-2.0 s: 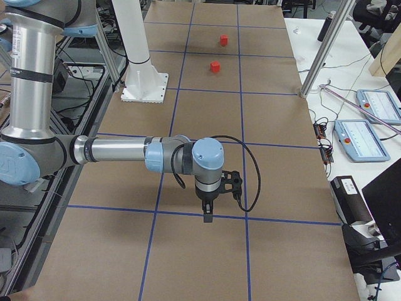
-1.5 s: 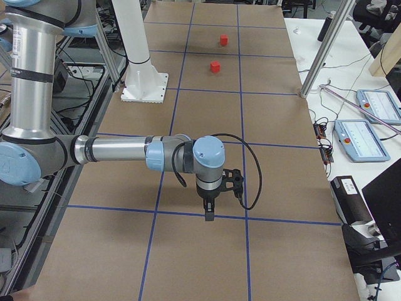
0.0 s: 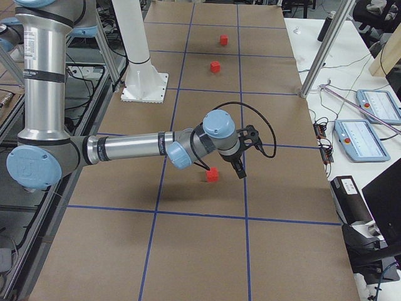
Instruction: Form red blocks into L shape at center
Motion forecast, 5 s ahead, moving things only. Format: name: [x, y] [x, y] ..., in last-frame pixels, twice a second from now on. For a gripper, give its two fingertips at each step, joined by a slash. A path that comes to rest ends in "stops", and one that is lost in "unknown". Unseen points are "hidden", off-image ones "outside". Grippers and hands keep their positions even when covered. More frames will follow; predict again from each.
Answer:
red block: [212, 175] [212, 175] [212, 175] [212, 175] [212, 175] [215, 169] [221, 156] [224, 133] [224, 100] [219, 94] [214, 90]
robot's right gripper: [233, 153]/[242, 173] [232, 134]/[237, 152] [221, 157]/[225, 173] [216, 163]/[219, 179] [213, 164]/[217, 180] [212, 166]/[216, 181] [218, 160]/[221, 168] [233, 129]/[236, 136] [227, 97]/[227, 104] [217, 87]/[216, 93] [212, 86]/[211, 91]

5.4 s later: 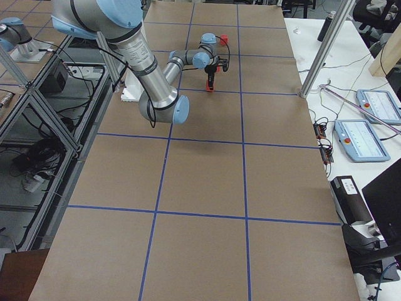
robot's left gripper: outside outside outside [238, 6]/[236, 10] [227, 31]/[228, 35] [216, 49]/[218, 55] [213, 58]/[216, 65] [213, 61]/[216, 69] stops
robot's right gripper: [213, 84]/[212, 90] [213, 81]/[212, 90] [226, 73]/[226, 83] [244, 82]/[246, 94] [252, 106]/[258, 120] [250, 129]/[257, 144] [248, 135]/[255, 150] stops

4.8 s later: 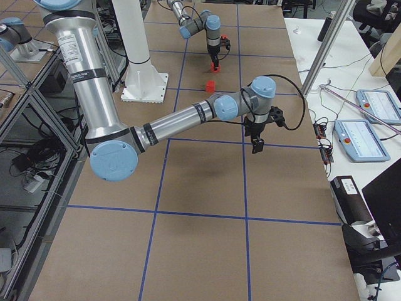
red block: [215, 66] [215, 66] [215, 66] [215, 66] [215, 66] [215, 65] [217, 64] [220, 67] [222, 71] [224, 77] [224, 81]
robot's left gripper: [214, 64]/[216, 70] [215, 63]/[217, 69] [215, 63]/[217, 69] [215, 63]/[217, 69] [215, 63]/[217, 69] [216, 64]/[217, 68] [216, 59]/[217, 64] [221, 64]/[222, 69] [225, 71]/[225, 76] [226, 76]/[225, 81] [226, 76]/[225, 82]

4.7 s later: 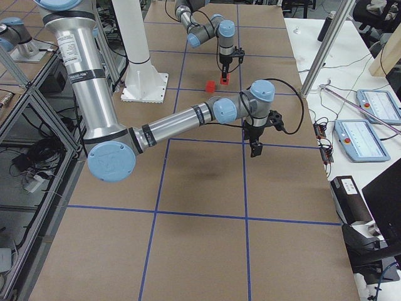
red block: [224, 79] [223, 82] [222, 85] [220, 86] [219, 87] stops
robot's left gripper: [226, 76]/[225, 81] [225, 77]/[224, 83] [223, 82]/[222, 87] [223, 83]/[222, 88] [222, 83]/[220, 89] stops

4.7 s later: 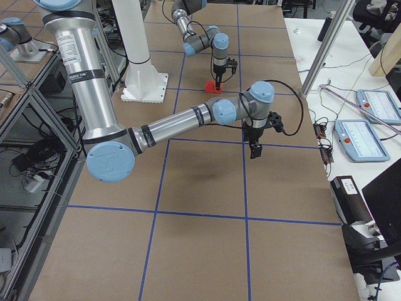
robot's left gripper: [219, 84]/[218, 90] [219, 84]/[218, 90] [219, 84]/[218, 90] [219, 84]/[218, 90] [219, 84]/[218, 90] [219, 84]/[218, 90] [219, 81]/[217, 90] [219, 74]/[217, 83] [221, 54]/[219, 62] [228, 32]/[225, 40] [227, 23]/[226, 31]

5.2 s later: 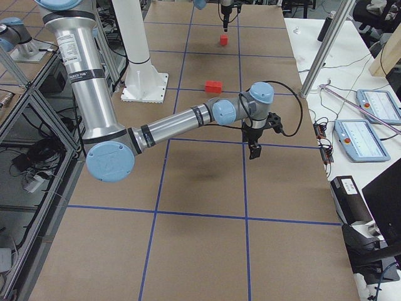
red block: [224, 40] [224, 40] [224, 40] [224, 40] [224, 40] [224, 40] [224, 41] [227, 42] [233, 44] [233, 48] [230, 52]
robot's left gripper: [228, 25]/[227, 33] [228, 29]/[229, 36] [227, 30]/[228, 37] [226, 32]/[227, 38] [225, 35]/[226, 41] [225, 36]/[225, 42] [224, 38]/[224, 42] [225, 38]/[225, 42] [236, 42]/[233, 46] [238, 47]/[233, 50] [232, 52]/[226, 55]

